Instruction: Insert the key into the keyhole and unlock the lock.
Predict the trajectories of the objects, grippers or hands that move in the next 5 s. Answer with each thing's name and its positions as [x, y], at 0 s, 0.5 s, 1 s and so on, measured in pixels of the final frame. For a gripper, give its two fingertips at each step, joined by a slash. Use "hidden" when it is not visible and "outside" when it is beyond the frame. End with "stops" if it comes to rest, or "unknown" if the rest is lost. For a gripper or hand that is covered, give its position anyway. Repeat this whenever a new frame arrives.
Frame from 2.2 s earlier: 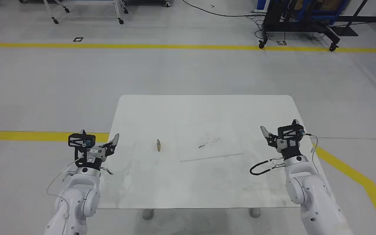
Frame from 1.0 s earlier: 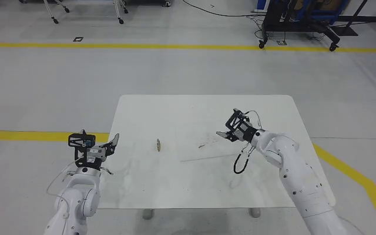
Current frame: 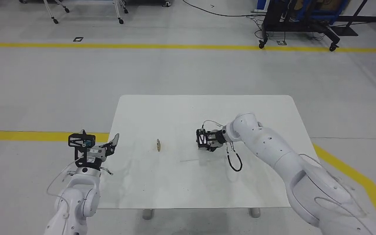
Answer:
clear plastic sheet: [208, 139] [207, 134] [206, 129] [212, 138] stops
robot's left gripper: [85, 130]/[123, 135] [85, 130]/[123, 135] [85, 130]/[123, 135] [85, 130]/[123, 135] [140, 125]/[169, 143] [153, 130]/[179, 154] [173, 134]/[195, 159] [188, 138]/[199, 150] [194, 143]/[201, 152] [199, 146]/[201, 148] [200, 146]/[200, 146]
robot's right gripper: [199, 151]/[198, 142] [197, 145]/[197, 145] [197, 131]/[197, 131] [199, 140]/[199, 139] [197, 137]/[197, 137] [200, 131]/[200, 131] [193, 134]/[193, 134] [194, 139]/[194, 139] [195, 142]/[195, 142] stops

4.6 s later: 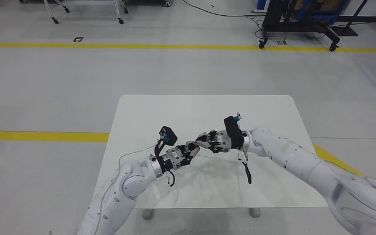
small metal key: [197, 143] [197, 142] [197, 142] [197, 141] [195, 141] [189, 141] [189, 144] [191, 149] [192, 149] [194, 142] [197, 137]
robot's left gripper: [200, 147]/[201, 148] [200, 146]/[200, 146] [197, 143]/[200, 147] [198, 143]/[200, 147] [198, 144]/[198, 145] [192, 143]/[192, 143] [194, 156]/[194, 156] [193, 156]/[194, 157] [192, 153]/[192, 153] [170, 134]/[181, 148] [147, 140]/[173, 154]
robot's right gripper: [195, 143]/[195, 142] [195, 143]/[195, 143] [196, 141]/[196, 141] [196, 141]/[196, 141] [196, 143]/[196, 142] [202, 159]/[198, 128] [196, 162]/[193, 137] [191, 154]/[190, 150] [191, 152]/[191, 152] [199, 135]/[199, 135] [204, 130]/[204, 130]

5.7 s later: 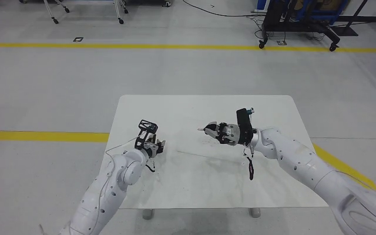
small metal key: [202, 129] [202, 129] [202, 129] [202, 129] [202, 129] [202, 126] [201, 123] [201, 120] [196, 121] [189, 123] [184, 125]
brass padlock: [159, 145] [159, 145] [159, 143] [161, 143] [163, 143] [166, 141] [168, 140] [171, 137] [168, 130] [164, 125] [164, 122]
robot's left gripper: [156, 138]/[168, 142] [159, 141]/[163, 143] [160, 140]/[161, 140] [158, 142]/[158, 142] [164, 138]/[164, 138] [168, 133]/[168, 133] [172, 137]/[172, 137] [173, 135]/[173, 135] [171, 125]/[171, 125] [165, 117]/[165, 117] [166, 116]/[166, 116]
robot's right gripper: [204, 130]/[204, 130] [204, 130]/[204, 130] [204, 130]/[204, 130] [204, 130]/[204, 130] [204, 130]/[204, 130] [200, 124]/[200, 124] [201, 122]/[201, 121] [201, 121]/[201, 121] [199, 122]/[199, 122] [188, 124]/[188, 124] [185, 125]/[185, 125]

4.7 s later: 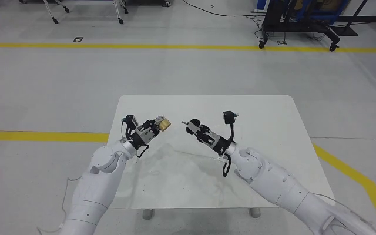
small metal key: [186, 123] [183, 127] [181, 128] [179, 129] [177, 130] stops
brass padlock: [163, 123] [165, 122] [169, 123] [169, 123] [169, 123] [169, 123] [170, 124] [170, 124] [170, 124] [167, 123] [170, 125]
robot's right gripper: [187, 123]/[187, 123] [184, 126]/[184, 126] [181, 127]/[181, 127] [181, 127]/[181, 127] [180, 127]/[180, 128] [178, 129]/[178, 129] [175, 132]/[175, 132] [175, 132]/[175, 132] [175, 130]/[178, 131] [176, 136]/[176, 142] [176, 138]/[173, 144]

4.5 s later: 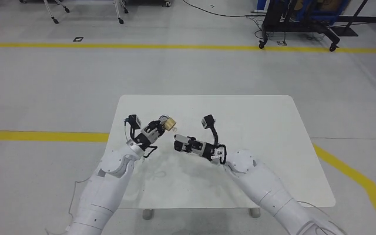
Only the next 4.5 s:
small metal key: [173, 128] [175, 131] [176, 133] [177, 134] [179, 135] [182, 133] [186, 133] [196, 134] [203, 138] [203, 143]
brass padlock: [167, 123] [170, 125] [173, 127] [174, 128] [175, 129] [176, 128] [179, 129] [188, 131] [197, 134] [197, 139]
robot's left gripper: [170, 116]/[170, 116] [173, 117]/[172, 117] [176, 120]/[176, 120] [178, 121]/[178, 121] [178, 122]/[178, 122] [177, 122]/[177, 121] [174, 120]/[174, 120] [186, 125]/[186, 125] [196, 130]/[196, 130] [186, 131]/[199, 119]
robot's right gripper: [176, 136]/[176, 142] [176, 138]/[173, 144] [176, 137]/[173, 143] [178, 136]/[176, 141] [178, 137]/[178, 138] [187, 133]/[187, 133] [198, 123]/[183, 139] [209, 123]/[201, 128] [234, 117]/[228, 117] [233, 117]/[227, 117]

